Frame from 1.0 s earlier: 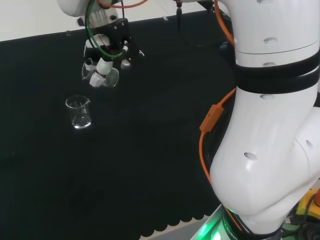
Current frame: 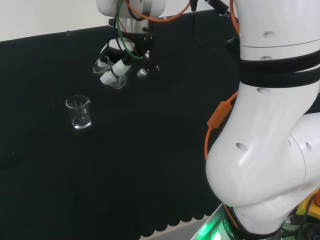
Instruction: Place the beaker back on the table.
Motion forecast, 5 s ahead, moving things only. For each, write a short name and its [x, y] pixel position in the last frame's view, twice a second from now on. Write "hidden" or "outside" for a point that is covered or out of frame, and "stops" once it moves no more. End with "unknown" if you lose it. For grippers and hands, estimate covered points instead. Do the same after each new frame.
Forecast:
clear glass beaker: [110, 73] [109, 77] [109, 81] [108, 85] [106, 87] [106, 89] [108, 90] [110, 90] [106, 92] stops
robot's hand: [102, 71] [103, 75] [103, 78] [101, 81] [99, 83] [99, 85] [101, 88] [103, 87] [99, 89] [101, 91] [102, 89]

